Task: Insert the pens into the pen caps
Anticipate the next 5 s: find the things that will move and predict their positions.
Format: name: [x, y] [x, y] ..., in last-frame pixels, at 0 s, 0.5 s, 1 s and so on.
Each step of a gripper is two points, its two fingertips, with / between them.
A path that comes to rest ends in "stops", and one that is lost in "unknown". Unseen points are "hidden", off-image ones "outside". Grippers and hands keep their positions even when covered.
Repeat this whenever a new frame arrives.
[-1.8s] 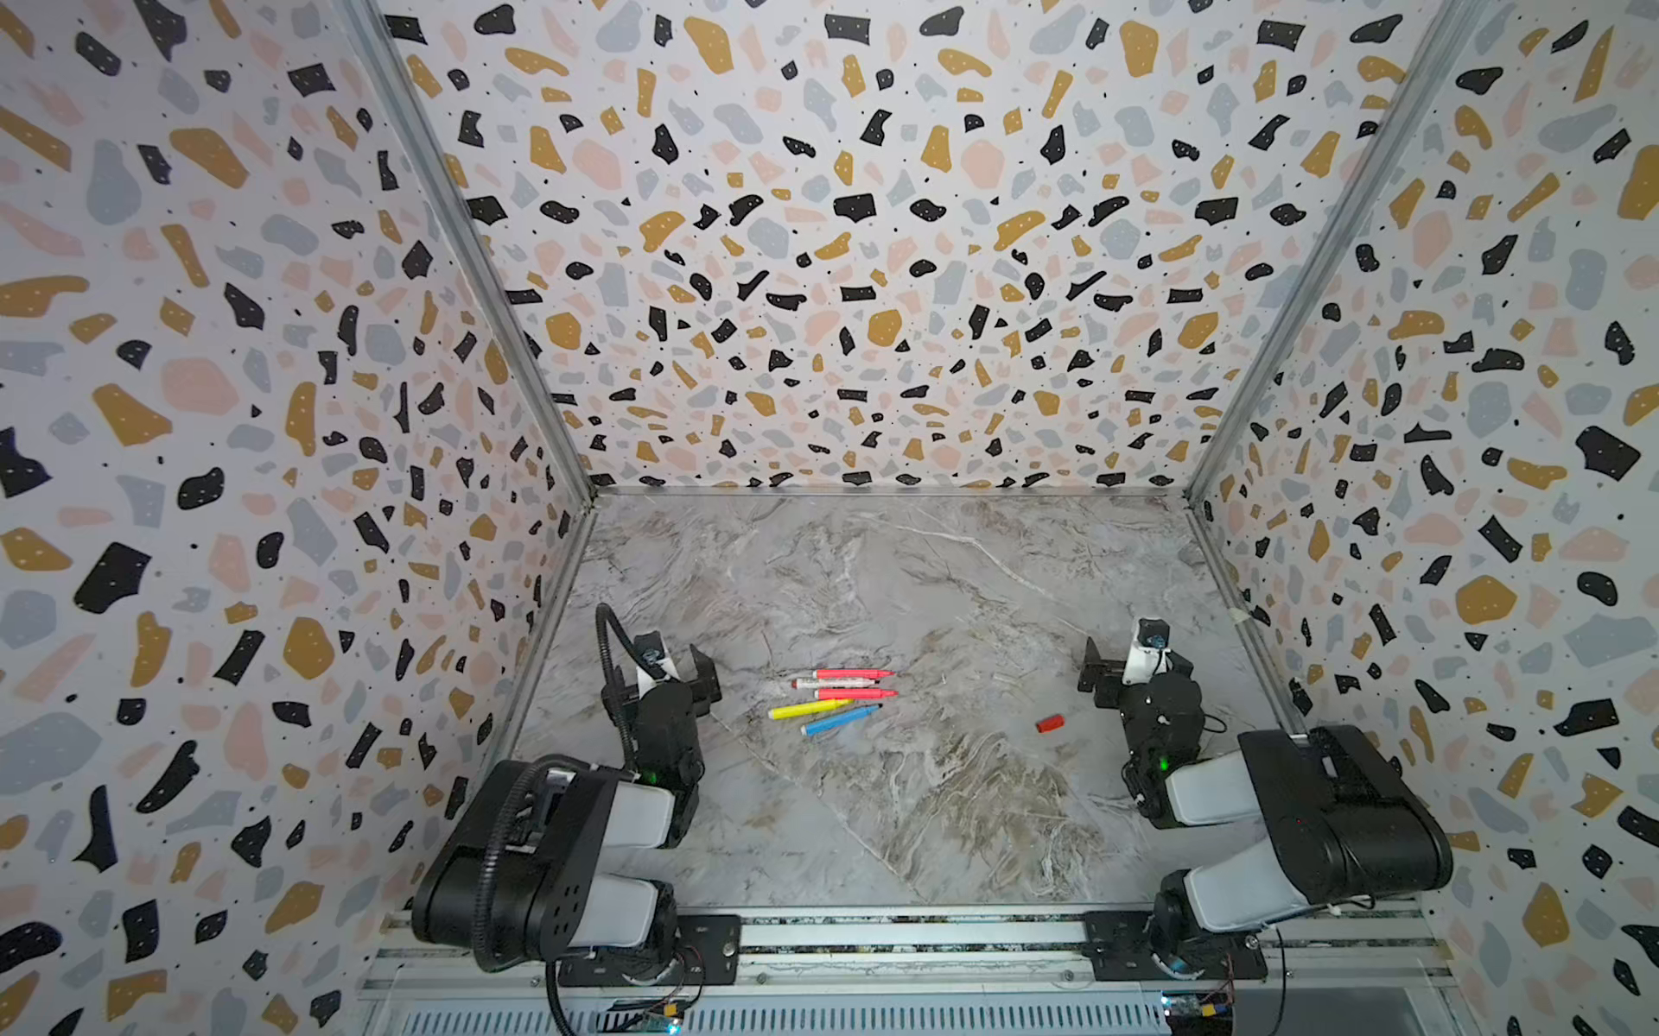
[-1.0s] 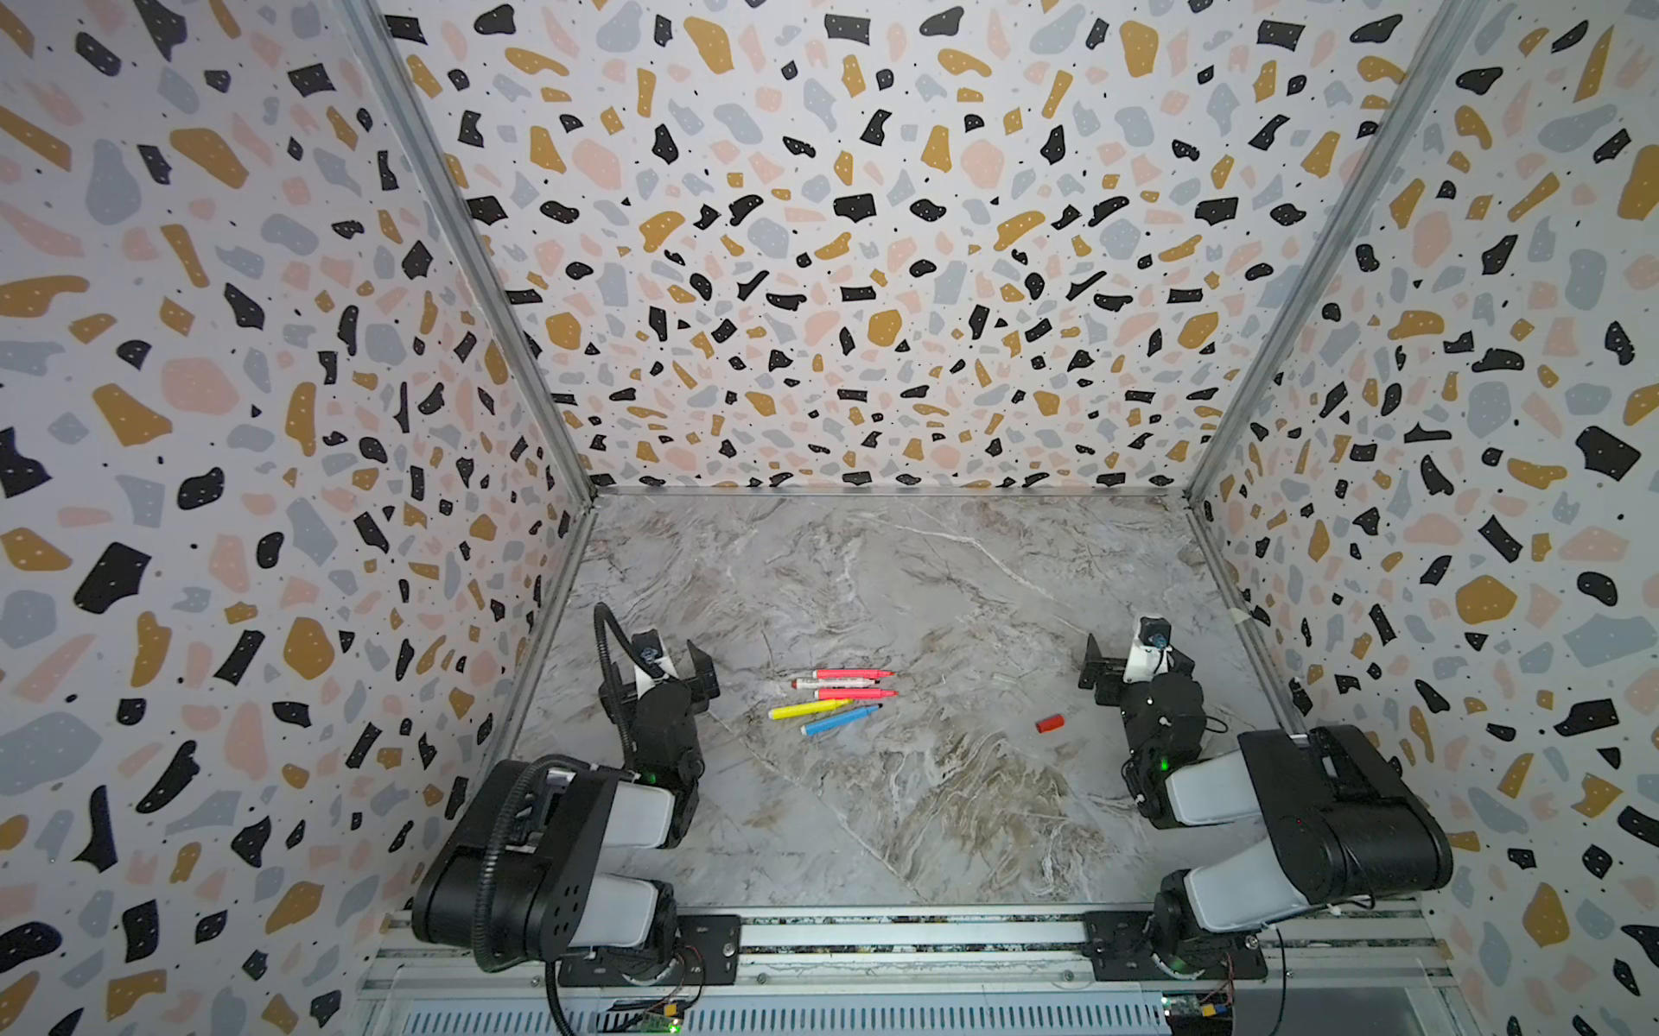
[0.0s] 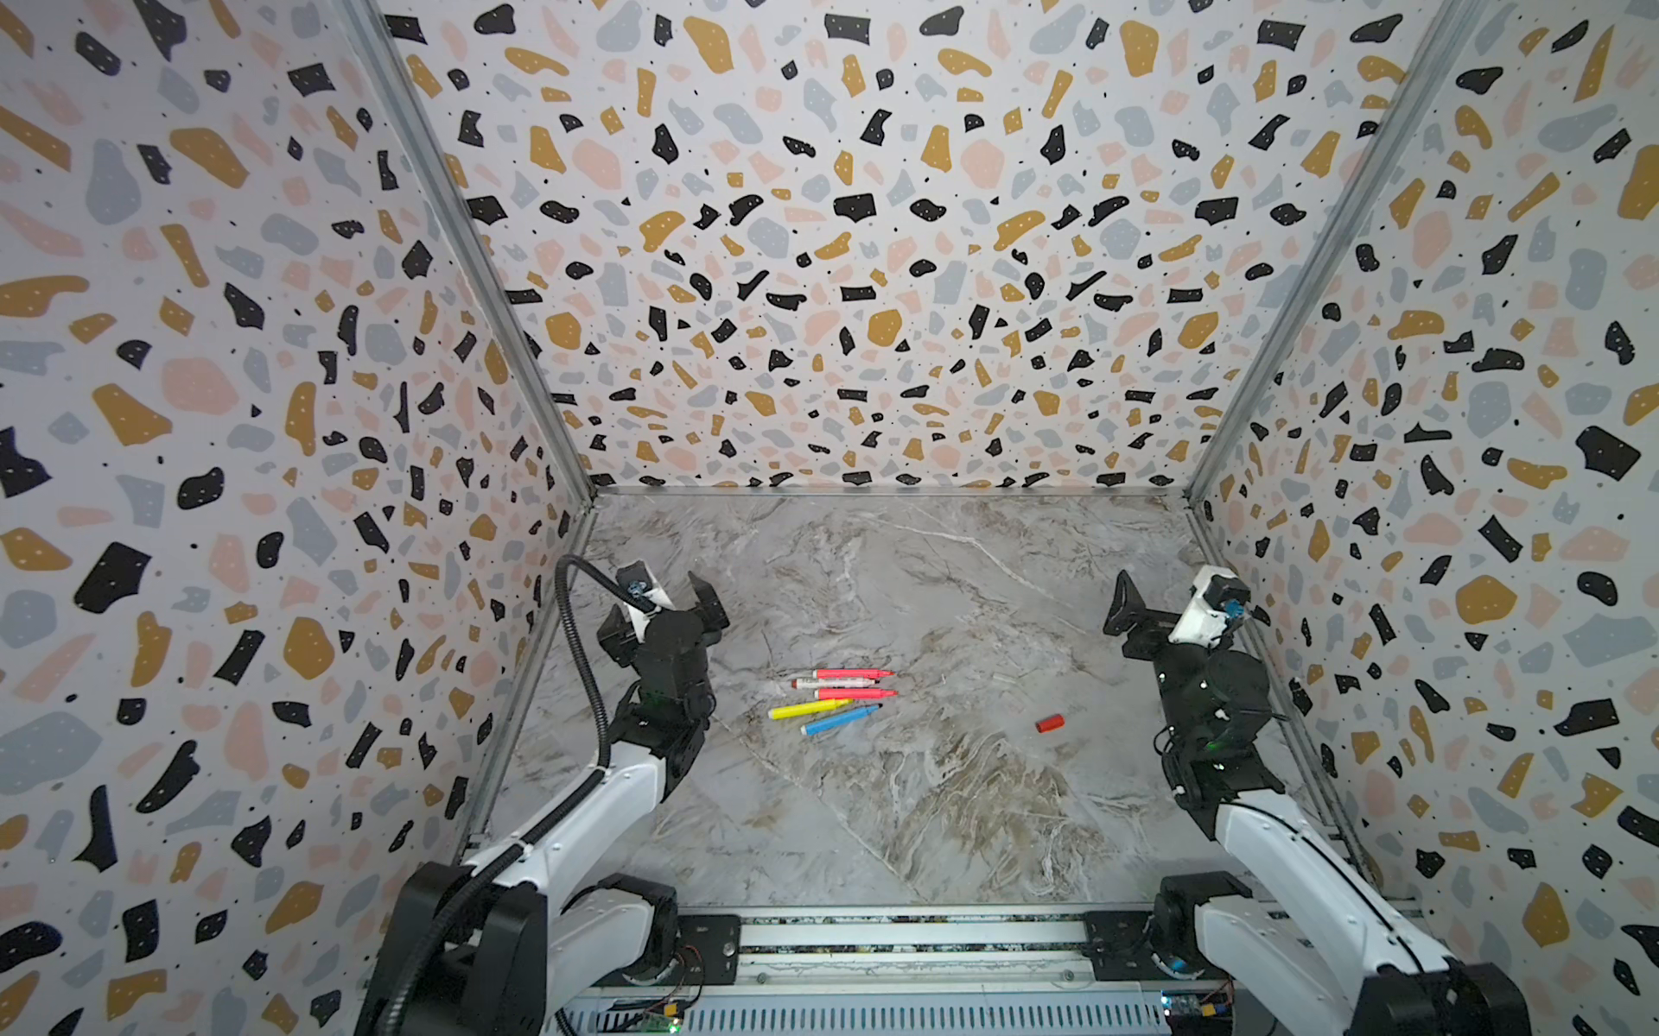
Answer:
robot's left gripper: [619, 606]/[688, 577] [753, 597]/[812, 595] [822, 671]/[871, 684] [811, 707]/[857, 720] [818, 719]/[856, 730] [827, 718]/[863, 730] [835, 715]/[869, 728] [838, 712]/[871, 725] [837, 712]/[869, 726] [841, 713]/[869, 726] [853, 726]/[878, 740]
robot's right gripper: [1127, 576]/[1195, 588] [1049, 605]/[1103, 601] [1021, 630]/[1063, 616] [1012, 629]/[1060, 620] [995, 646]/[1038, 638] stops

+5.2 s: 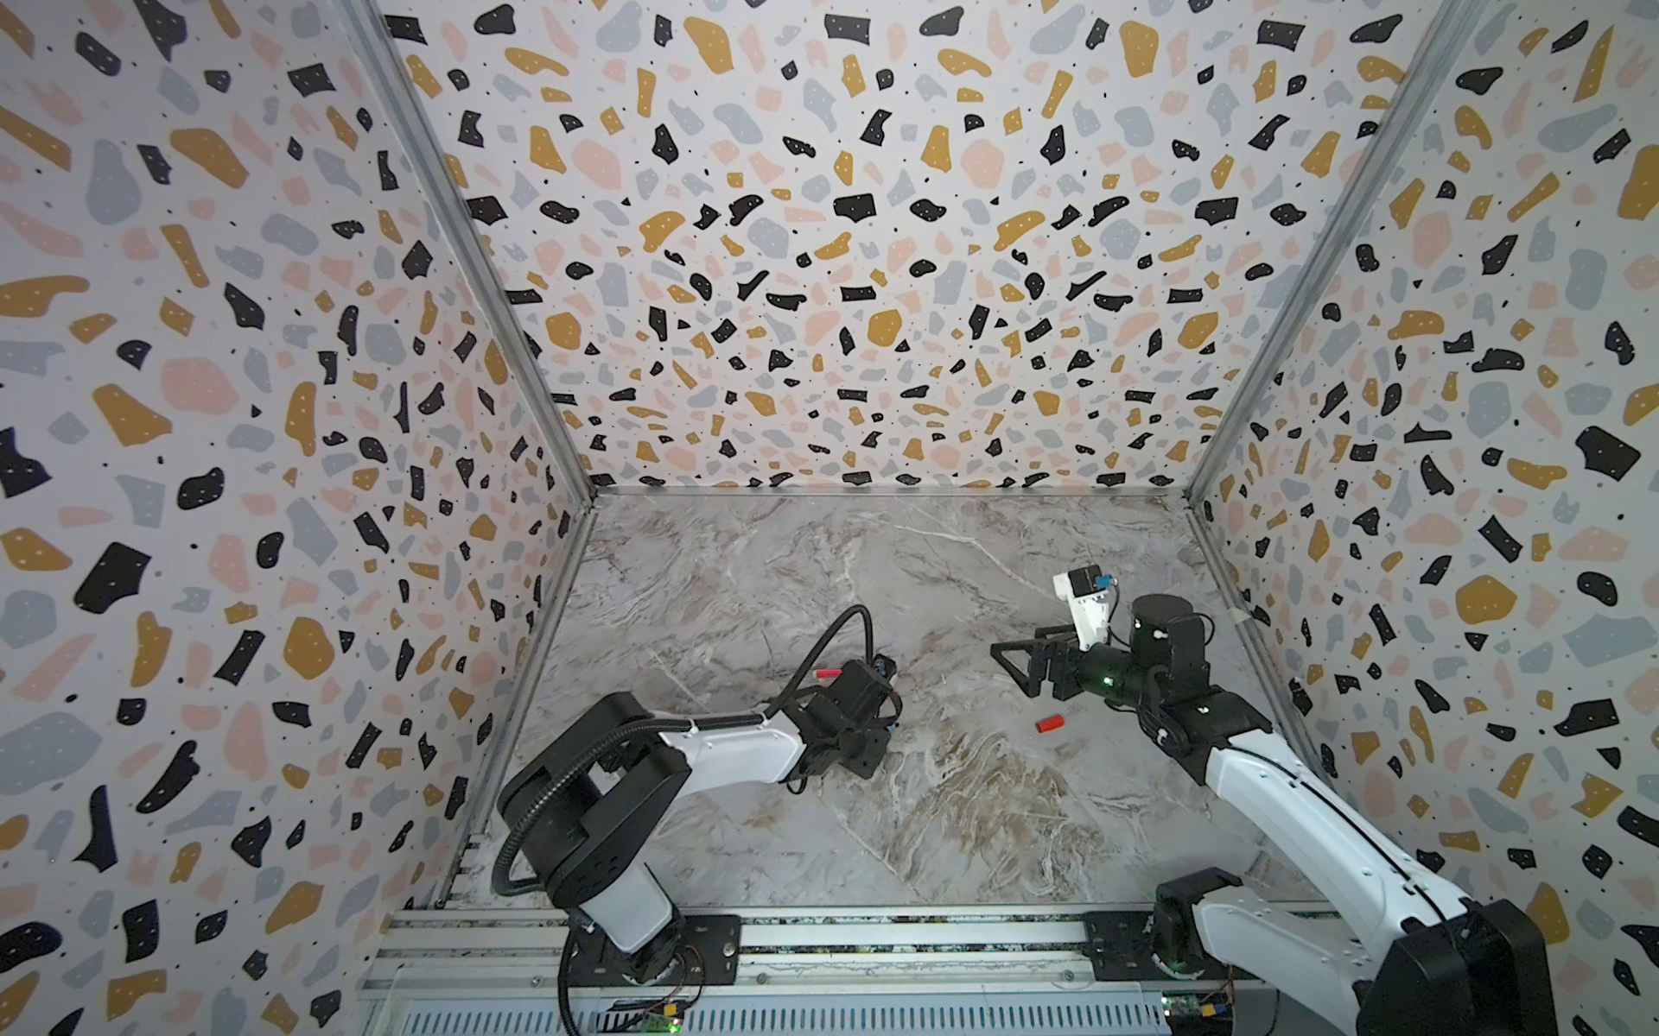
blue pen: hidden hidden [884, 759] [887, 760] [889, 761] [889, 761] hidden hidden [923, 736] stops
robot's left gripper: [859, 733]/[880, 746] [873, 738]/[887, 747] [878, 755]/[887, 761] [898, 724]/[908, 730] [870, 743]/[888, 754] [866, 771]/[885, 782] [879, 769]/[897, 781] [886, 769]/[891, 773] [918, 745]/[923, 749] [925, 745]/[930, 749] [932, 754]/[936, 757]
robot's right gripper: [993, 648]/[1033, 634] [995, 646]/[1037, 632] [998, 647]/[1041, 634] [982, 710]/[1008, 699] [982, 704]/[1010, 693] [984, 702]/[1013, 691] [984, 700]/[1014, 689] [985, 699]/[1016, 688] [966, 717]/[988, 705] [930, 731]/[942, 721] [925, 723]/[928, 720]

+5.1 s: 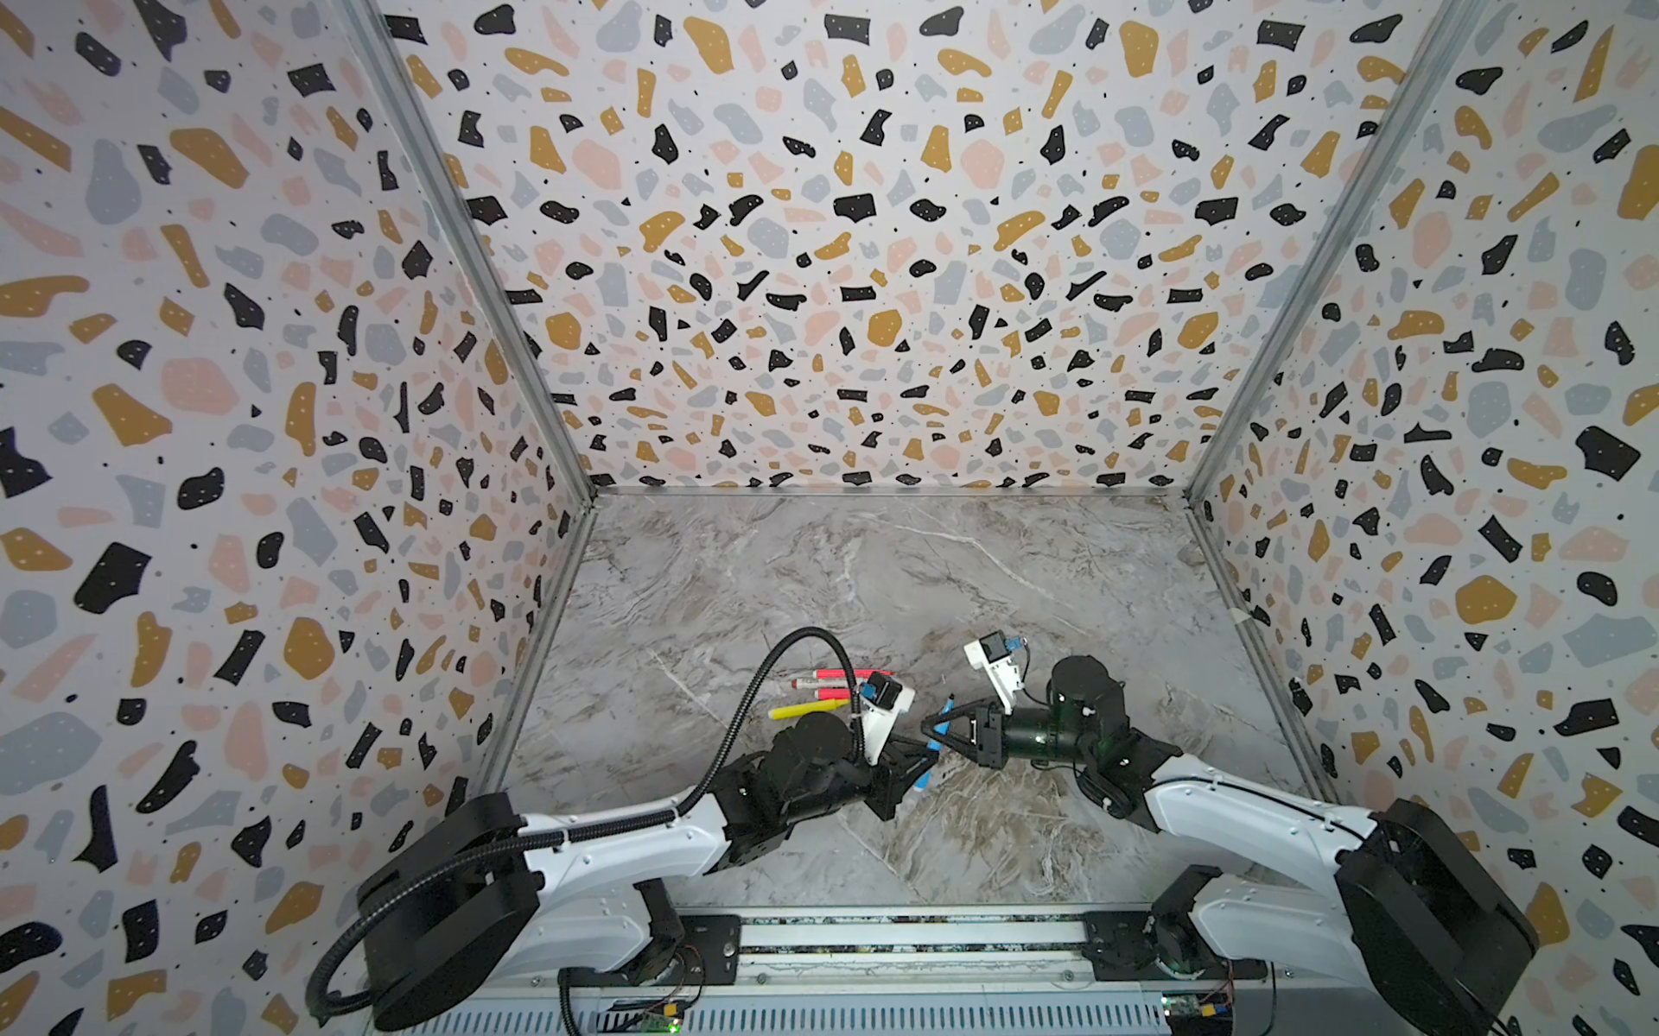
blue pen: [931, 746] [928, 743] [928, 741] [910, 733] [893, 741] [889, 743] stops
robot's left gripper: [932, 754]/[937, 758] [932, 755]/[944, 765] [934, 755]/[940, 759] [916, 750]/[921, 754] [896, 759]/[902, 763] [892, 761]/[898, 765] stops
robot's right gripper: [924, 722]/[926, 720] [921, 721]/[924, 719] [920, 722]/[928, 715] [987, 639]/[1016, 637] [988, 652]/[1022, 652] [983, 668]/[1016, 668] [981, 668]/[1014, 669] [983, 678]/[1016, 681] [973, 669]/[1005, 671] [944, 659]/[975, 659] [948, 663]/[980, 663]

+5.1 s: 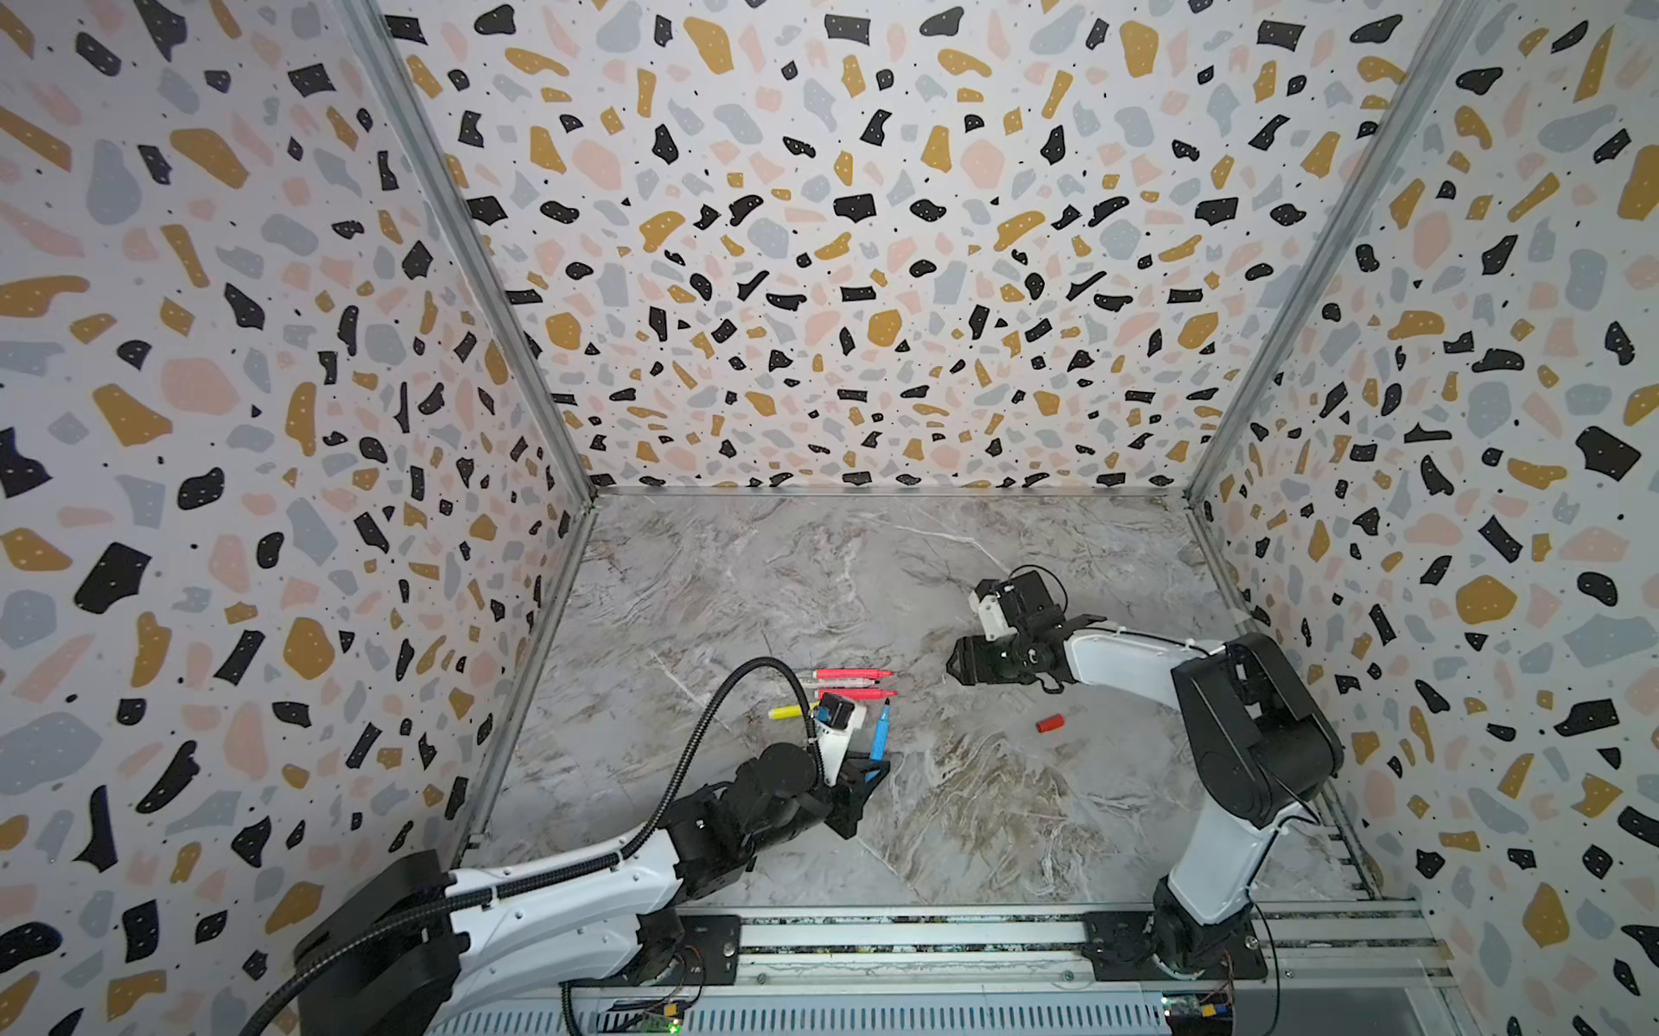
blue pen: [876, 746] [876, 746] [876, 746] [874, 746] [871, 746] [868, 746] [867, 747] [869, 745] [880, 736] [898, 727] [904, 723]
clear pen cap: [949, 712] [949, 712] [949, 712] [949, 712] [949, 712] [949, 712] [949, 712] [945, 680] [937, 629] [923, 629] [912, 646]
robot's left gripper: [881, 762]/[886, 766] [881, 761]/[886, 765] [881, 762]/[886, 766] [878, 760]/[884, 764] [874, 763]/[880, 766] [872, 762]/[878, 766] [871, 763]/[877, 766] [869, 768]/[875, 772] [886, 751]/[891, 754] [908, 746]/[914, 749] [914, 738]/[920, 742]
robot's right gripper: [947, 663]/[979, 663] [946, 679]/[977, 677] [943, 704]/[974, 700] [947, 687]/[974, 678] [952, 698]/[973, 686] [947, 698]/[963, 688] [952, 694]/[960, 689] [939, 675]/[945, 672] [940, 629]/[944, 626] [932, 626]/[933, 624] [918, 647]/[919, 644]

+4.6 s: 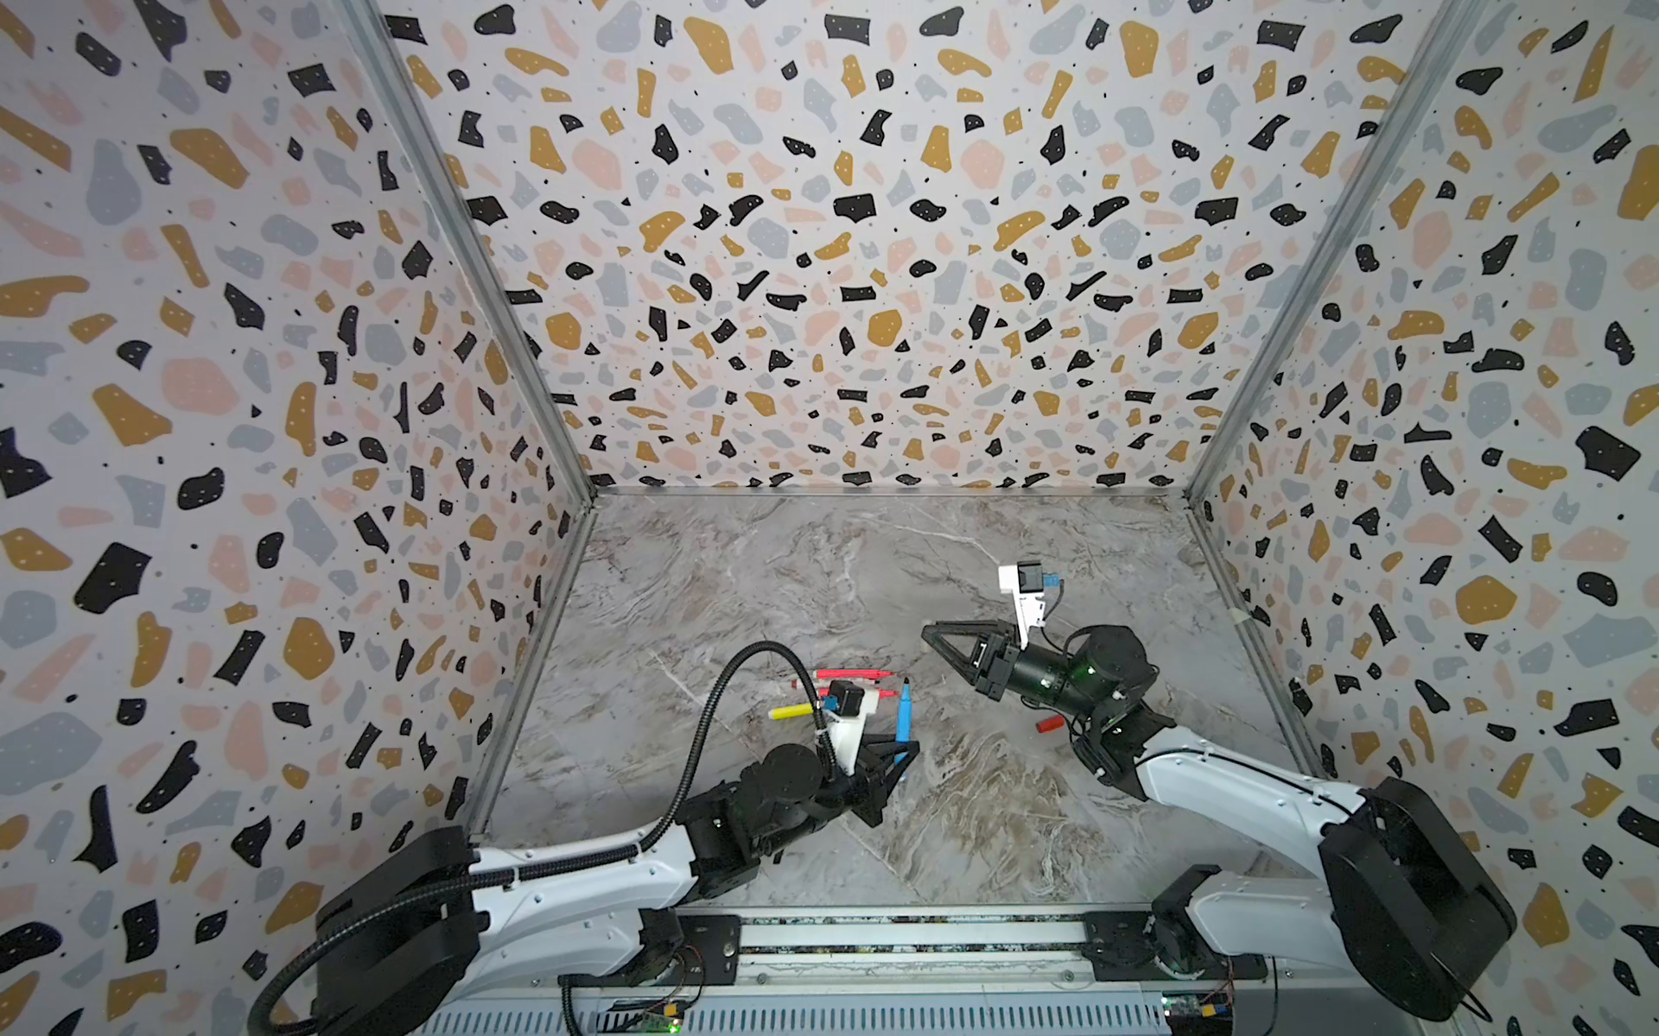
clear pen cap: [920, 629] [910, 650] [910, 657] [910, 668] [907, 673] [907, 673] [894, 653] stops
robot's right gripper: [927, 631]/[929, 628] [917, 647]/[918, 645] [913, 656]/[914, 653] [913, 670]/[913, 667] [911, 676]/[911, 672] [909, 685]/[910, 677] [925, 700]/[932, 676] [895, 626]/[907, 608] [879, 644]/[890, 631] [879, 646]/[883, 641] [890, 668]/[893, 663]

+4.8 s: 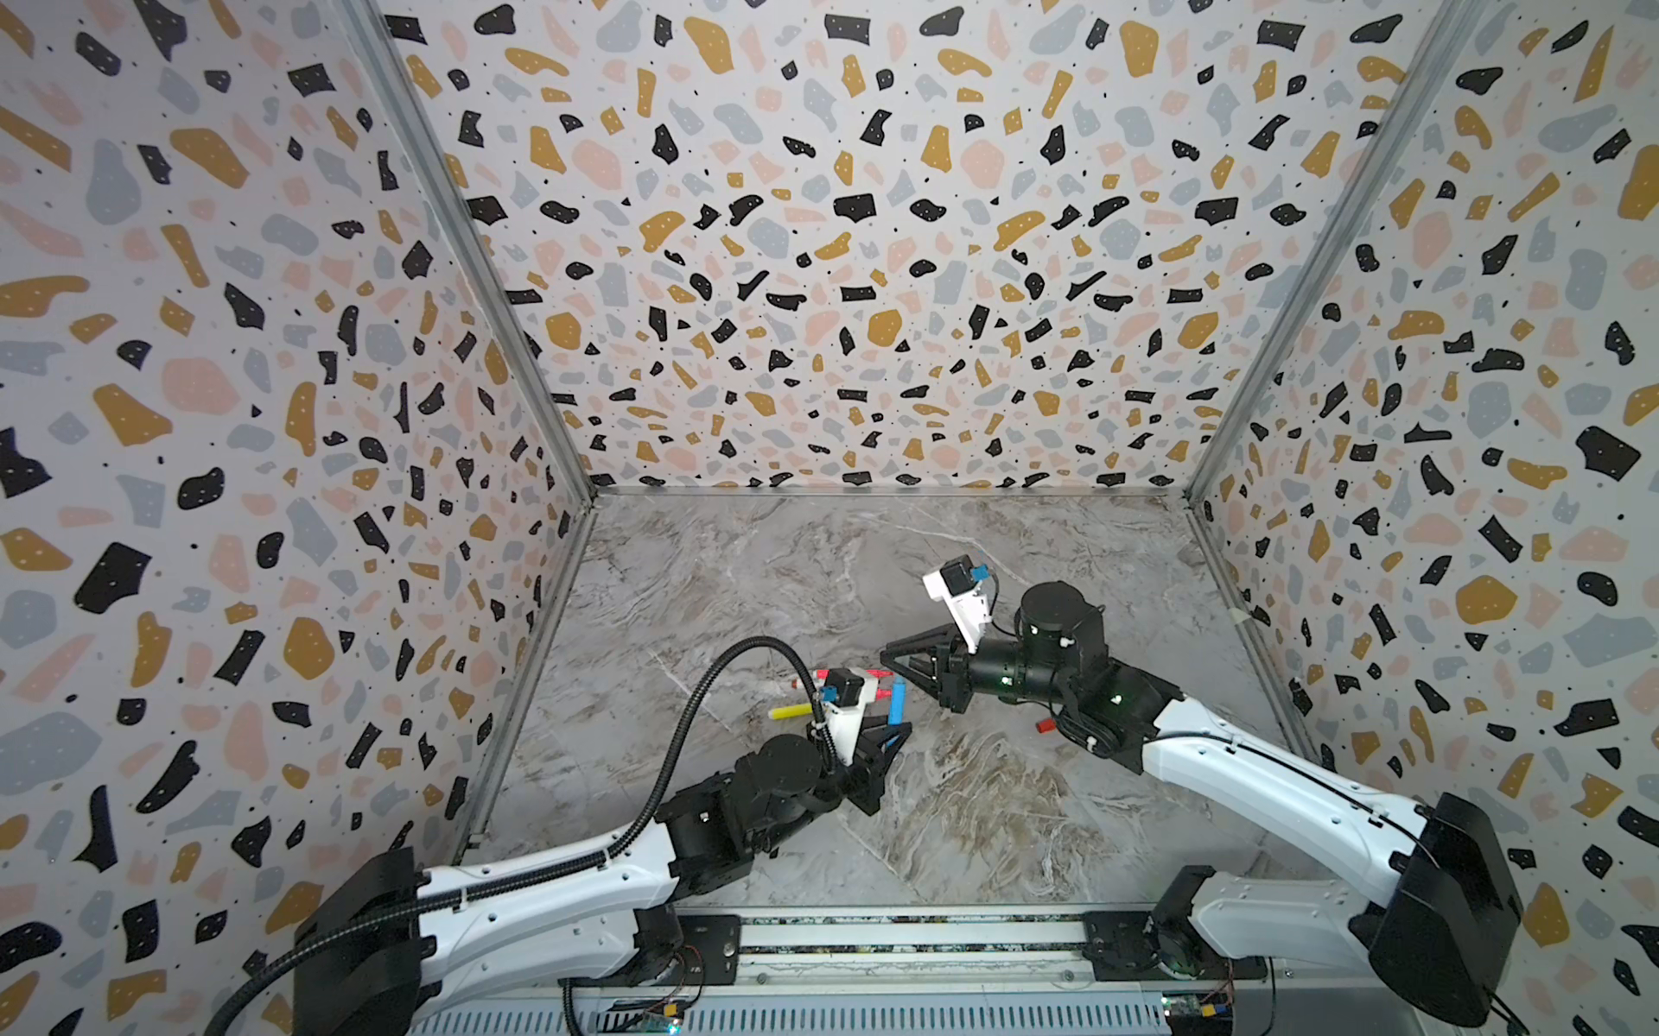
blue pen: [894, 710] [893, 701] [893, 692] [892, 684] [887, 677] [893, 679] [898, 681] [958, 621] [981, 590] [985, 575] [985, 575]
clear pen cap: [900, 663] [897, 655] [894, 647] [892, 640] [885, 633] [893, 637] [901, 637] [960, 579] [984, 577] [990, 601] [990, 601]
robot's left gripper: [900, 718]/[906, 722] [902, 729]/[908, 734] [899, 729]/[904, 733] [902, 696]/[908, 701] [899, 682]/[905, 686] [908, 692]/[914, 696] [913, 695]/[919, 700] [857, 679]/[889, 692] [823, 697]/[856, 708] stops
robot's right gripper: [882, 658]/[886, 653] [889, 677]/[893, 672] [884, 679]/[888, 674] [895, 699]/[911, 680] [907, 691]/[920, 671] [893, 680]/[902, 664] [889, 680]/[891, 676] [951, 603]/[957, 602] [972, 576]/[978, 576] [974, 565]/[990, 564] [977, 567]/[1006, 566]

